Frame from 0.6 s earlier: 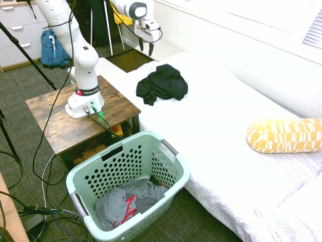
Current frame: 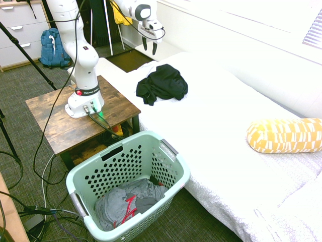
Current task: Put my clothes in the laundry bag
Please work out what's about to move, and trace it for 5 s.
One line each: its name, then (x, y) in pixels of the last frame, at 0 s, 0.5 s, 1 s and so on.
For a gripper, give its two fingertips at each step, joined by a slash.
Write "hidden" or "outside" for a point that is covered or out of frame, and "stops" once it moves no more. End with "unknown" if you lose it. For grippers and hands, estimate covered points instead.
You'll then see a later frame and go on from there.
black garment: (163, 84) (163, 84) (163, 84) (163, 84) (163, 84) (163, 85) (164, 82) (167, 79) (173, 54) (173, 63) (156, 102)
robot gripper: (146, 50)/(153, 55) (149, 61)/(157, 65) (153, 71)/(160, 75) (156, 78)/(162, 82) (155, 79)/(160, 83) (154, 80)/(157, 82) (161, 70)/(162, 71) (170, 54)/(172, 55) (178, 21)/(179, 22) (173, 20)/(174, 21) (155, 62)/(155, 63)

